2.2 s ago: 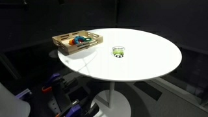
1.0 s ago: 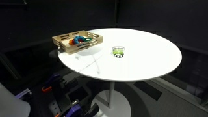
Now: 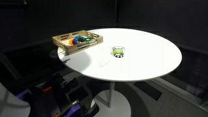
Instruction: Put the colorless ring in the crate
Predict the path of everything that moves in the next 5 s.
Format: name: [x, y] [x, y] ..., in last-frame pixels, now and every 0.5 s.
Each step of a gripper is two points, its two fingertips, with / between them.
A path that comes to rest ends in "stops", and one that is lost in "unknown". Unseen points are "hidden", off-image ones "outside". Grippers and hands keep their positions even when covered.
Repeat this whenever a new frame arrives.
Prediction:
gripper: outside outside outside outside [106, 0]/outside [115, 12]/[109, 10] [123, 22]/[117, 19] [123, 25]/[117, 22] [125, 27]/[119, 24] [128, 37]/[122, 33] [127, 45]/[121, 41]

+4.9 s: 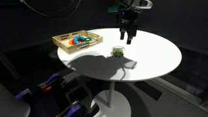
clear plastic ring: [119, 49] [119, 49] [119, 49] [118, 49] [120, 49] [121, 49] [120, 45] [118, 38] [117, 36] [116, 34] [112, 29]
gripper: [128, 44]/[122, 40] [126, 46]/[120, 42] [127, 48]/[120, 45] [126, 50]/[120, 46] [126, 53]/[120, 49] [124, 53]/[122, 52] [123, 49]/[121, 48] [121, 41]/[119, 40] [120, 40]/[118, 39] [120, 39]/[118, 38] [116, 32]/[114, 31]

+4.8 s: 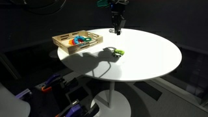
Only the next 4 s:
clear plastic ring: [115, 32] [108, 26] [98, 26] [89, 28] [88, 31] [87, 35] [86, 36] stops
gripper: [118, 35]/[117, 34] [111, 29]/[109, 28] [102, 29]/[100, 28] [93, 30]/[91, 30] [89, 35]/[86, 34] [90, 35]/[83, 33] [94, 31]/[86, 28] [100, 23]/[92, 21] [102, 10]/[93, 9]

